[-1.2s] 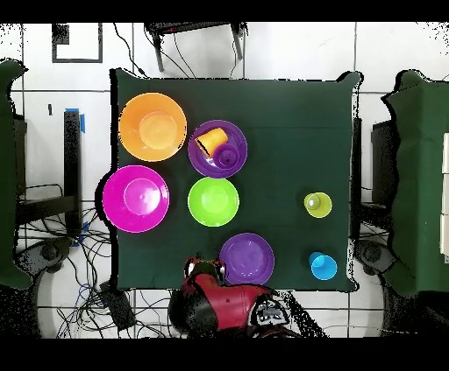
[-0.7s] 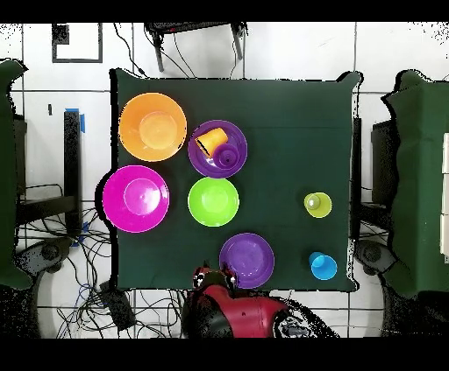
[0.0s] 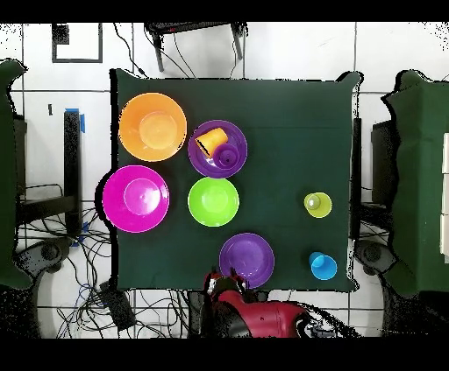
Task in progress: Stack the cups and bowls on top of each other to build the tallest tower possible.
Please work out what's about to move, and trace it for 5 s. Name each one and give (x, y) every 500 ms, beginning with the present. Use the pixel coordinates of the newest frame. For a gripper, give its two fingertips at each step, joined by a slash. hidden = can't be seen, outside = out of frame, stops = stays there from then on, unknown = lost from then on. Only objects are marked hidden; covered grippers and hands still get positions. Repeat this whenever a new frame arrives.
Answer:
empty purple bowl: (247, 260) (247, 260) (247, 260) (244, 261) hidden hidden hidden (249, 264) (260, 258) (265, 257) (260, 257)
robot gripper: (213, 268)/(232, 269) (211, 271)/(230, 273) (210, 270)/(229, 271) (210, 271)/(228, 271) (214, 275)/(226, 275) (220, 277)/(226, 277) (222, 275)/(227, 275) (225, 270)/(230, 270) (235, 262)/(241, 263) (239, 258)/(245, 258) (235, 255)/(241, 256)

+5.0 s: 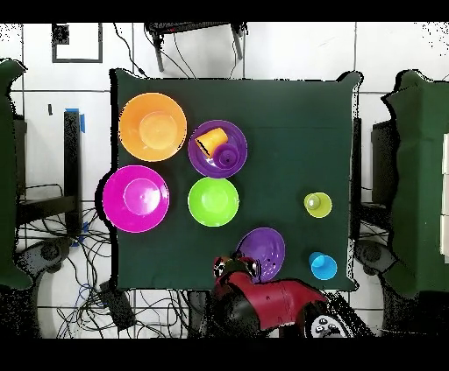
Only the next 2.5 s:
empty purple bowl: (260, 257) (257, 246) (254, 237) (246, 230) (236, 222) (228, 206)
robot gripper: (235, 255)/(241, 256) (231, 246)/(237, 246) (227, 237)/(233, 238) (217, 228)/(223, 229) (205, 218)/(211, 219) (195, 203)/(201, 204)

